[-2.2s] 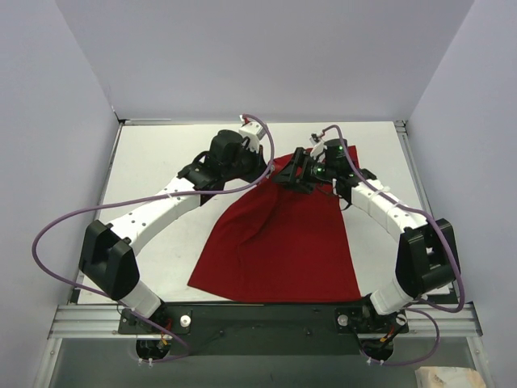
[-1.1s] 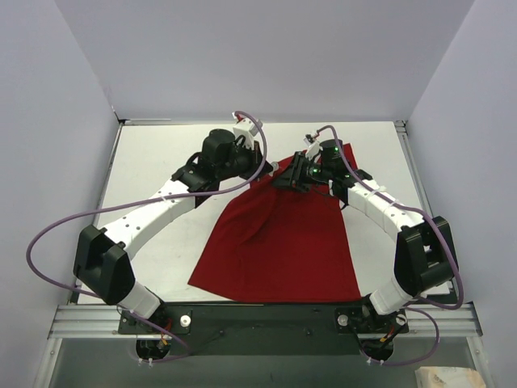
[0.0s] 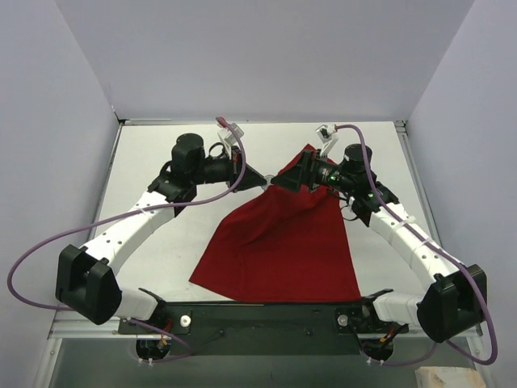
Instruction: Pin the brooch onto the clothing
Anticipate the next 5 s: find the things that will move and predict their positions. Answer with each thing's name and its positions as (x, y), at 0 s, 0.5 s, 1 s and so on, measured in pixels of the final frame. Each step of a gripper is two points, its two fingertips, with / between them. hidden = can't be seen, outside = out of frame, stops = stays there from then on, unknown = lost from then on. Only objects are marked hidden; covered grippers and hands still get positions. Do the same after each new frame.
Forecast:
robot's left gripper: (266, 180)/(266, 180) (266, 181)/(266, 181) (268, 181)/(268, 181) (268, 183)/(268, 183) (267, 183)/(267, 183) (267, 184)/(267, 184) (267, 184)/(267, 184) (265, 184)/(265, 184) (268, 185)/(268, 185) (270, 187)/(270, 187) (272, 191)/(272, 191)
robot's right gripper: (272, 180)/(285, 176) (269, 184)/(275, 181) (270, 191)/(272, 189) (270, 191)/(273, 189) (273, 191)/(275, 189) (273, 191)/(274, 190) (271, 191)/(272, 191) (267, 192)/(269, 191) (269, 192)/(271, 191) (271, 193)/(273, 193) (271, 196)/(274, 196)

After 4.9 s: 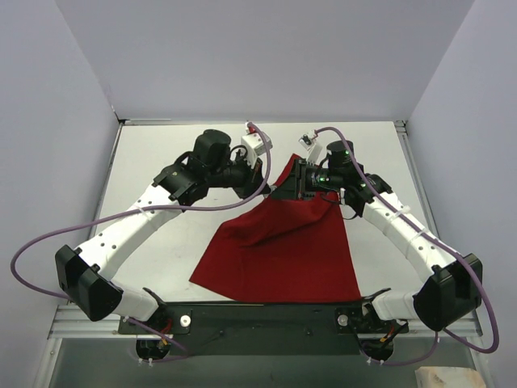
red T-shirt: (284, 242) (284, 242) (284, 242) (284, 242) (283, 241) (280, 238) (277, 235) (275, 232) (271, 221) stops
round multicoloured brooch: (271, 190) (270, 190) (268, 191) (266, 192) (258, 181) (240, 168) (220, 164) (220, 159) (221, 146) (218, 151) (217, 152)
robot's left gripper: (272, 190)/(272, 190) (272, 191)/(272, 191) (265, 192)/(265, 192) (263, 191)/(263, 191) (258, 186)/(258, 186) (237, 162)/(237, 162) (216, 166)/(216, 166) (218, 158)/(218, 158) (219, 146)/(219, 146) (201, 122)/(223, 121) (175, 193)/(200, 188)
robot's right gripper: (271, 195)/(274, 195) (272, 196)/(274, 196) (270, 194)/(272, 194) (272, 188)/(282, 185) (273, 192)/(291, 186) (286, 210)/(309, 209) (307, 230)/(325, 234) (314, 223)/(316, 223) (316, 212)/(318, 213) (313, 177)/(338, 184) (327, 217)/(354, 225)

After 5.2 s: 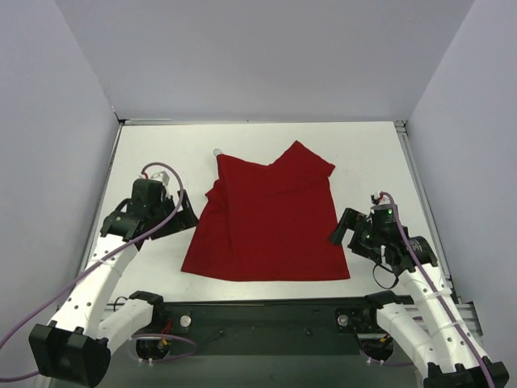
red T-shirt: (268, 219) (268, 219) (268, 219) (268, 219) (268, 219) (266, 198) (263, 163) (253, 199) (269, 220) (276, 147) (276, 176)
robot's left gripper: (173, 230)/(198, 222) (175, 247)/(199, 236) (171, 264)/(194, 249) (172, 272)/(195, 259) (186, 270)/(191, 267) (197, 253)/(197, 253) (176, 122)/(176, 122) (122, 112)/(122, 112) (180, 107)/(180, 107) (163, 77)/(163, 77) (146, 120)/(146, 120)
robot's right gripper: (329, 238)/(356, 249) (334, 248)/(360, 261) (333, 260)/(355, 274) (334, 265)/(351, 277) (336, 267)/(346, 274) (336, 256)/(339, 257) (366, 158)/(368, 159) (420, 168)/(422, 168) (377, 143)/(379, 144) (408, 110)/(411, 111) (422, 155)/(425, 155)

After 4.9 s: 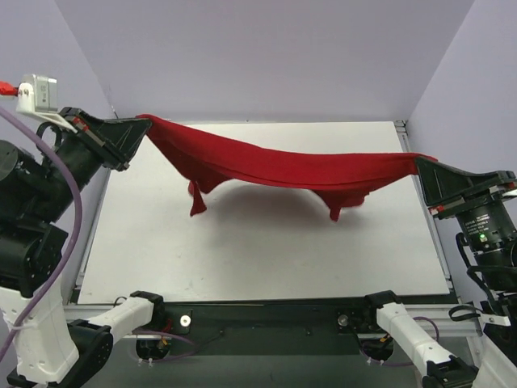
red T-shirt: (276, 167) (275, 215) (268, 196) (266, 104) (272, 145) (269, 202) (269, 208) (269, 212) (270, 217) stops
robot's left gripper: (147, 118)/(147, 118) (161, 109)/(161, 109) (184, 85)/(184, 85) (138, 32)/(138, 32) (181, 186)/(181, 186) (192, 253)/(192, 253) (189, 262)/(189, 262) (181, 280)/(191, 269) (177, 257)/(194, 243) (210, 189)/(210, 189) (228, 175)/(228, 175)
robot's right gripper: (420, 154)/(423, 154) (420, 146)/(423, 146) (361, 103)/(364, 104) (392, 45)/(394, 47) (355, 193)/(357, 194) (349, 255)/(351, 257) (352, 263)/(353, 264) (350, 267)/(362, 278) (344, 246)/(369, 266) (335, 199)/(347, 207) (324, 186)/(325, 187)

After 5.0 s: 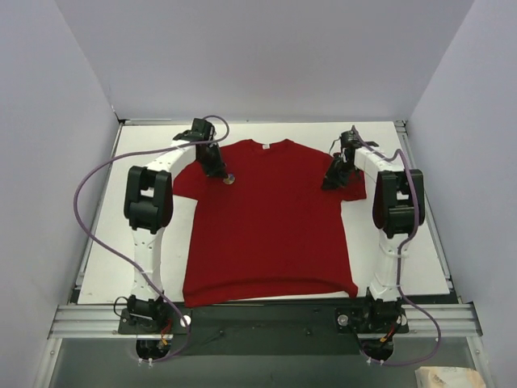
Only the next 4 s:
robot's left gripper: (227, 177)/(227, 177) (228, 163)/(228, 163) (223, 153)/(223, 153) (208, 131)/(215, 127) (183, 181)/(202, 172) (179, 208)/(199, 199) (178, 205)/(199, 198) (173, 203)/(195, 196) (164, 196)/(187, 191)
robot's right gripper: (324, 187)/(325, 188) (324, 167)/(325, 168) (323, 160)/(324, 161) (332, 141)/(334, 142) (328, 200)/(336, 204) (327, 204)/(353, 213) (329, 202)/(356, 211) (336, 197)/(363, 206) (337, 195)/(364, 201)

